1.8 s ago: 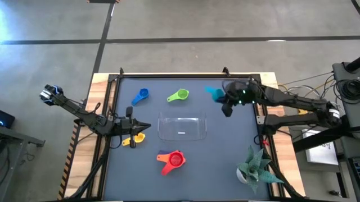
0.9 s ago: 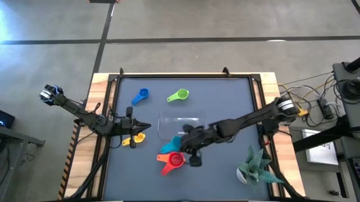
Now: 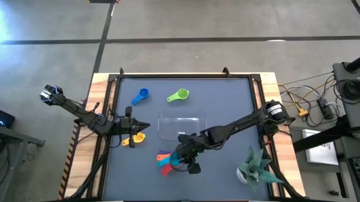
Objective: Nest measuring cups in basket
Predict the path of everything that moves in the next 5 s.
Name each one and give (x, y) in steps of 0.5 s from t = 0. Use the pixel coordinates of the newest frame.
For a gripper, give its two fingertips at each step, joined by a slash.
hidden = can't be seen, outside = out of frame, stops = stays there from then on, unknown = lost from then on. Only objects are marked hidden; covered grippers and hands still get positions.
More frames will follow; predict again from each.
green measuring cup: (179, 95) (179, 95) (179, 95) (179, 95) (179, 95) (179, 95) (179, 95) (178, 96) (176, 95) (170, 101) (164, 135)
robot's left gripper: (150, 125)/(150, 125) (150, 125)/(150, 125) (149, 121)/(149, 121) (152, 105)/(152, 106) (167, 91)/(168, 95) (179, 90)/(180, 95) (176, 90)/(178, 94) (177, 91)/(178, 93) (177, 89)/(177, 89) (170, 95)/(170, 95) (164, 134)/(164, 134)
robot's right gripper: (178, 163)/(178, 160) (176, 155)/(175, 149) (181, 117)/(181, 114) (192, 115)/(192, 113) (198, 119)/(198, 117) (198, 122)/(198, 120) (199, 126)/(199, 124) (199, 126)/(199, 124) (199, 126)/(199, 124) (199, 119)/(199, 117) (201, 114)/(201, 112)

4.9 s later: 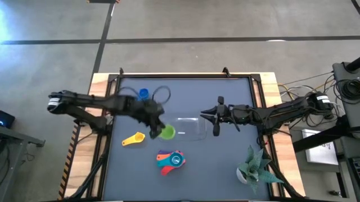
green measuring cup: (164, 132) (168, 150) (170, 160) stops
blue measuring cup: (141, 96) (141, 96) (141, 96) (141, 96) (141, 96) (141, 96) (141, 96) (140, 96) (138, 98) (145, 112) (159, 133)
robot's left gripper: (165, 127)/(165, 127) (166, 146)/(166, 146) (173, 157)/(173, 157) (172, 153)/(172, 153) (170, 144)/(170, 149) (146, 104)/(148, 109) (142, 96)/(145, 100) (145, 96)/(148, 103) (142, 98)/(143, 99) (144, 97)/(144, 98) (158, 130)/(158, 130)

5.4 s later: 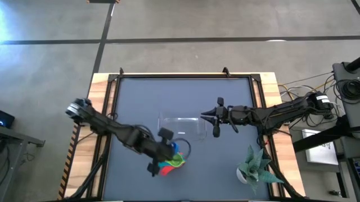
blue measuring cup: (170, 150) (174, 158) (176, 163) (175, 163) (173, 161) hidden hidden hidden hidden (173, 162) (173, 162)
robot's left gripper: (171, 154)/(171, 154) (170, 161)/(170, 161) (175, 169)/(175, 169) (172, 167)/(172, 168) (173, 167)/(173, 168) (174, 165)/(174, 166) (176, 160)/(174, 165) (173, 162)/(172, 167) (155, 141)/(155, 146) (135, 138)/(136, 142) (130, 136)/(133, 143)

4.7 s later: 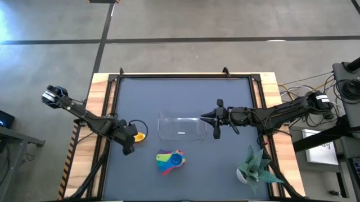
yellow measuring cup: (134, 139) (134, 139) (138, 137) (157, 143) (172, 155) (173, 160) stops
robot's left gripper: (132, 138)/(133, 142) (128, 134)/(132, 143) (132, 137)/(134, 142) (152, 140)/(153, 145) (166, 153)/(166, 159) (165, 157)/(166, 164) (164, 153)/(164, 164) (160, 153)/(161, 163) (155, 152)/(155, 154) (157, 150)/(157, 150) (161, 157)/(161, 157)
robot's right gripper: (200, 118)/(201, 116) (200, 118)/(201, 116) (200, 118)/(201, 116) (200, 118)/(201, 116) (200, 118)/(201, 116) (200, 118)/(201, 116) (200, 118)/(201, 116) (200, 134)/(199, 132) (183, 158)/(183, 156) (176, 181)/(176, 181) (170, 172)/(170, 172)

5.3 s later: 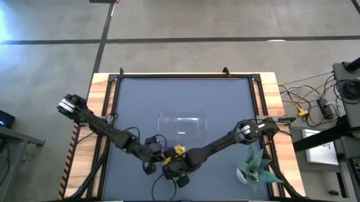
robot's left gripper: (163, 160)/(163, 160) (160, 152)/(160, 152) (159, 152)/(159, 152) (160, 151)/(160, 151) (158, 147)/(158, 150) (157, 144)/(157, 150) (157, 144)/(157, 151) (155, 143)/(155, 149) (155, 143)/(155, 149) (155, 143)/(155, 150) (158, 146)/(158, 152)
robot's right gripper: (170, 169)/(170, 169) (171, 167)/(171, 167) (174, 164)/(174, 164) (185, 156)/(185, 155) (182, 164)/(180, 155) stops

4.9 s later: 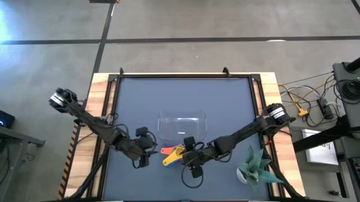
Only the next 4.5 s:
teal measuring cup: (176, 155) (176, 154) (177, 154) (177, 154) (179, 159) (180, 160) (179, 160) (179, 160) (178, 161) (174, 163)
green measuring cup: (175, 155) (176, 154) (176, 154) (177, 154) (179, 160) (180, 161) (179, 161) (179, 162) (177, 163) (173, 164)
blue measuring cup: (176, 156) (176, 156) (177, 155) (177, 155) (179, 161) (180, 163) (179, 162) (179, 163) (177, 164) (173, 166)
yellow measuring cup: (175, 155) (175, 155) (176, 155) (176, 154) (179, 162) (179, 164) (179, 164) (179, 164) (177, 165) (174, 167)
orange measuring cup: (175, 152) (175, 151) (176, 151) (176, 150) (176, 156) (176, 158) (176, 158) (176, 158) (174, 159) (170, 160)
red measuring cup: (177, 154) (177, 154) (177, 154) (178, 153) (179, 158) (179, 160) (179, 160) (179, 160) (177, 160) (174, 162)
purple measuring cup: (175, 151) (176, 151) (176, 150) (177, 150) (176, 154) (176, 156) (175, 156) (175, 156) (174, 157) (170, 158)
robot's left gripper: (157, 145)/(158, 151) (158, 146)/(159, 152) (158, 146)/(159, 152) (159, 148)/(159, 154) (160, 149)/(160, 155) (163, 144)/(163, 150) (162, 143)/(163, 150) (162, 145)/(163, 148) (166, 152)/(166, 152) (167, 154)/(167, 154)
robot's right gripper: (181, 163)/(179, 155) (182, 162)/(180, 154) (182, 160)/(180, 153) (182, 159)/(181, 156) (184, 165)/(183, 163) (184, 166)/(184, 165) (184, 166)/(183, 164) (184, 166)/(183, 164) (184, 166)/(183, 164) (181, 164)/(180, 162)

